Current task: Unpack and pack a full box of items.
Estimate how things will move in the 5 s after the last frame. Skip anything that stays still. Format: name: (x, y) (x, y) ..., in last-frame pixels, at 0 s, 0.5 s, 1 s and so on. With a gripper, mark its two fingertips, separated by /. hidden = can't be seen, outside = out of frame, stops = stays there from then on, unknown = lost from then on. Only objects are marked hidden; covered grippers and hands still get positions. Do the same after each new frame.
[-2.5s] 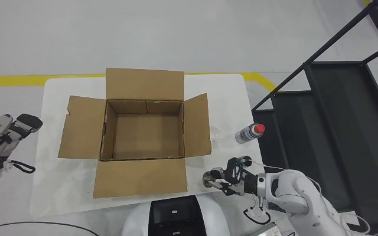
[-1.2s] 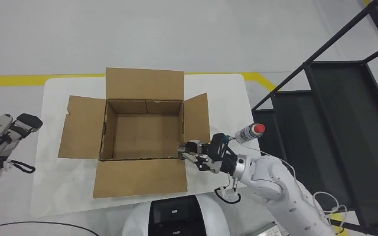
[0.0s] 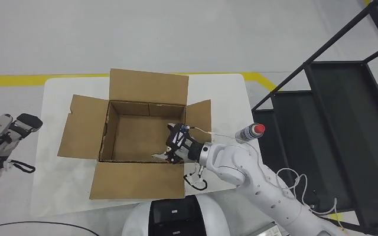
hollow metal cylinder: hidden (243, 162) (243, 162) (243, 162) (243, 162) (243, 162) (243, 162) (236, 161) (232, 151) (222, 143) (205, 138)
robot's right gripper: (152, 159)/(170, 126) (181, 182)/(194, 138) (214, 164)/(234, 132) (214, 165)/(234, 132) (232, 172)/(250, 148) (233, 170)/(253, 152) (235, 167)/(252, 153) (231, 162)/(239, 153) (224, 159)/(232, 145) (218, 145)/(227, 130) (218, 145)/(227, 130)

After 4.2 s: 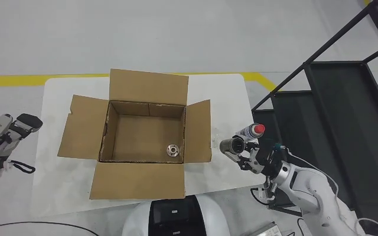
hollow metal cylinder: (232, 146) (215, 141) (199, 136) (183, 131) (172, 126) (156, 123) (142, 123) hidden (149, 149) (152, 149) (155, 149)
robot's right gripper: (224, 152)/(232, 138) (218, 145)/(227, 130) (215, 143)/(224, 128) (169, 139)/(177, 123) (163, 134)/(171, 119) (146, 131)/(153, 114) (136, 134)/(142, 120) (134, 140)/(139, 126) (136, 147)/(144, 121) (115, 155)/(122, 116) (157, 145)/(174, 106)

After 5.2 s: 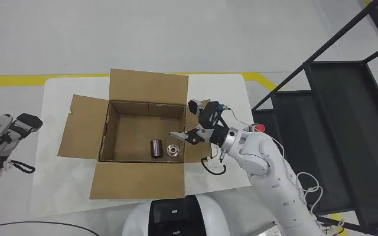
spray can with red cap: (249, 133) (249, 133) (249, 133) (249, 133) (249, 133) (249, 133) (249, 133) (249, 133) (247, 131) (240, 124) (233, 117)
robot's right gripper: (169, 136)/(190, 103) (169, 137)/(190, 103) (199, 118)/(225, 95) (229, 131)/(254, 113) (228, 131)/(254, 113) (246, 130)/(274, 117) (240, 137)/(267, 127) (236, 135)/(262, 127) (236, 131)/(257, 126) (246, 115)/(260, 112) (238, 109)/(246, 102)

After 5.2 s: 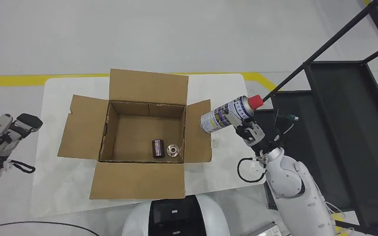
spray can with red cap: (230, 114) (207, 115) (185, 117) (165, 122) (161, 123) (159, 125) (145, 132) (137, 135) (129, 136) (124, 139) (131, 139)
robot's left gripper: (37, 115)/(6, 117) (37, 115)/(6, 117) (37, 115)/(6, 117) (37, 115)/(6, 117) (37, 115)/(6, 117) (37, 115)/(6, 117) (37, 115)/(6, 117) (37, 115)/(6, 117) (36, 115)/(7, 116) (53, 123)/(44, 125) (57, 123)/(46, 123)
robot's right gripper: (227, 112)/(233, 105) (224, 113)/(231, 106) (189, 108)/(197, 102) (156, 123)/(169, 114) (152, 124)/(165, 116) (151, 127)/(165, 118) (131, 131)/(146, 123) (127, 139)/(142, 131) (112, 133)/(140, 117) (133, 135)/(150, 118) (137, 135)/(152, 119)

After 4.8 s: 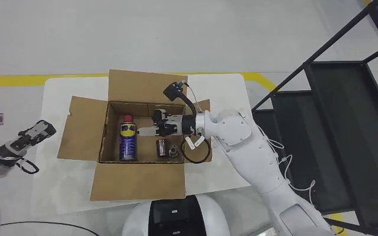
spray can with red cap: (128, 139) (136, 138) (144, 138) (150, 138) stops
robot's left gripper: (53, 123)/(44, 125) (62, 123)/(54, 123) (74, 122)/(68, 122) (77, 122)/(53, 119) (99, 130)/(71, 128) (99, 130)/(72, 128) (118, 132)/(115, 130) (123, 135)/(127, 136) (98, 124)/(70, 127) (98, 125)/(70, 127) (99, 123)/(72, 125)
robot's right gripper: (139, 134)/(154, 118) (156, 117)/(168, 107) (200, 101)/(213, 105) (194, 110)/(207, 117) (160, 118)/(175, 121) (158, 118)/(173, 120) (153, 122)/(171, 124) (150, 124)/(168, 126) (169, 138)/(172, 144) (173, 139)/(177, 146) (192, 144)/(197, 154)

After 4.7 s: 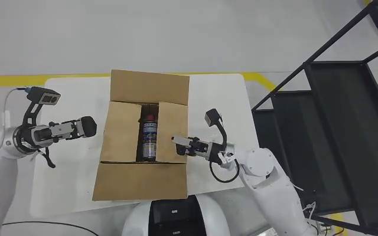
cardboard box: (145, 134) (145, 130) (145, 127) (145, 126) (145, 126) (145, 126) (145, 126) (145, 128) (145, 131) stops
robot's left gripper: (98, 125)/(70, 127) (98, 122)/(71, 124) (90, 122)/(62, 123) (92, 134)/(64, 141) (110, 144)/(104, 143) (111, 147)/(104, 143) (111, 147)/(104, 143) (111, 147)/(104, 143) (111, 147)/(104, 143) (111, 147)/(104, 143) (106, 133)/(96, 127)
robot's right gripper: (174, 139)/(177, 146) (189, 161)/(197, 171) (180, 170)/(173, 184) (176, 140)/(169, 156) (179, 120)/(174, 132) (185, 95)/(190, 103) (191, 84)/(197, 93) (181, 77)/(190, 86) (185, 85)/(185, 90) (174, 117)/(177, 117) (171, 119)/(177, 121)

